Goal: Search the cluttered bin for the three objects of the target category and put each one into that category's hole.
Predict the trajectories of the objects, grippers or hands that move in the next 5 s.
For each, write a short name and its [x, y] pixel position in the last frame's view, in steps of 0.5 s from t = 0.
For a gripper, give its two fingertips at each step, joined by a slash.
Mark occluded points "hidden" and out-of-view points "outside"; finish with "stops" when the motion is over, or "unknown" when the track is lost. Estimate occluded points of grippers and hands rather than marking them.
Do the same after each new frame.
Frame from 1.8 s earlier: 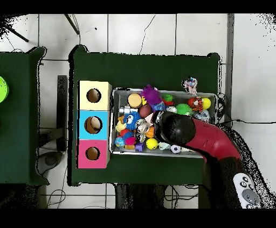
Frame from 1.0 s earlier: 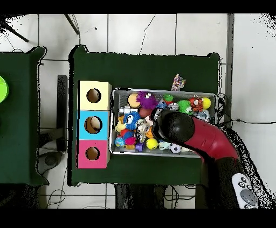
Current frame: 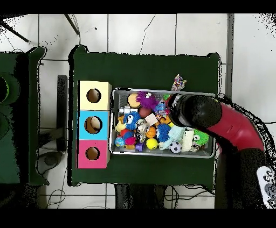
gripper: [175, 100]/[184, 104] [184, 88]/[193, 92] [183, 77]/[192, 81] [181, 70]/[190, 74] [182, 67]/[191, 71] [184, 64]/[193, 68] [182, 68]/[190, 72] [183, 66]/[191, 70] [183, 70]/[191, 74] [181, 73]/[188, 77] [184, 67]/[192, 71]

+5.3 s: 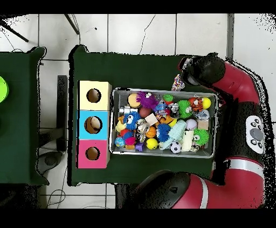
gripper: [186, 64]/[194, 68] [187, 62]/[195, 66] [184, 65]/[191, 69] [177, 72]/[185, 76] [177, 71]/[184, 75] [179, 70]/[186, 74] [178, 70]/[185, 74] [165, 79]/[173, 82] [163, 74]/[171, 77] [167, 66]/[175, 69] [177, 58]/[186, 62]

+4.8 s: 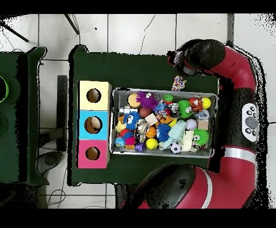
gripper: [172, 62]/[180, 65] [180, 55]/[189, 56] [178, 49]/[187, 47] [175, 52]/[185, 51] [166, 67]/[175, 65] [165, 70]/[174, 68] [171, 71]/[180, 69] [193, 74]/[202, 72] [210, 70]/[220, 69] [205, 67]/[216, 68] [198, 69]/[209, 70]

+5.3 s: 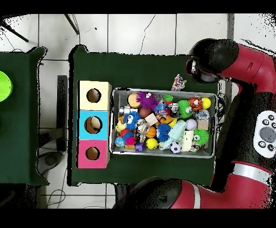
gripper: [195, 71]/[205, 72] [190, 73]/[200, 74] [187, 73]/[197, 74] [187, 71]/[196, 72] [187, 69]/[196, 70] [185, 69]/[194, 70] [182, 69]/[191, 70] [182, 69]/[191, 70] [181, 68]/[190, 69] [181, 64]/[190, 65] [178, 68]/[187, 69]

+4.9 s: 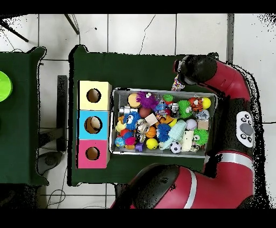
gripper: [179, 67]/[188, 68] [175, 71]/[184, 73] [176, 69]/[184, 72] [175, 69]/[183, 71] [172, 72]/[180, 72] [171, 74]/[180, 74] [171, 78]/[179, 77] [176, 75]/[184, 75] [182, 76]/[191, 76] [183, 83]/[191, 84] [179, 84]/[187, 85]

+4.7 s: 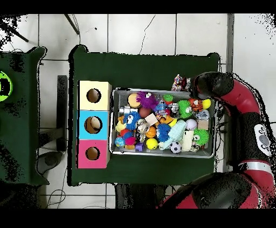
multicolored knotted rope toy: [179, 83] [179, 83] [179, 83] [179, 83] [179, 83] [179, 83] [178, 83] [177, 83] [176, 83] [173, 81] [175, 76]
gripper: [182, 84]/[189, 84] [177, 85]/[184, 85] [174, 85]/[181, 85] [176, 82]/[183, 82] [178, 80]/[185, 80] [175, 78]/[183, 79] [173, 79]/[180, 80] [175, 79]/[175, 79] [175, 79]/[175, 79] [176, 76]/[176, 76] [180, 67]/[180, 67]

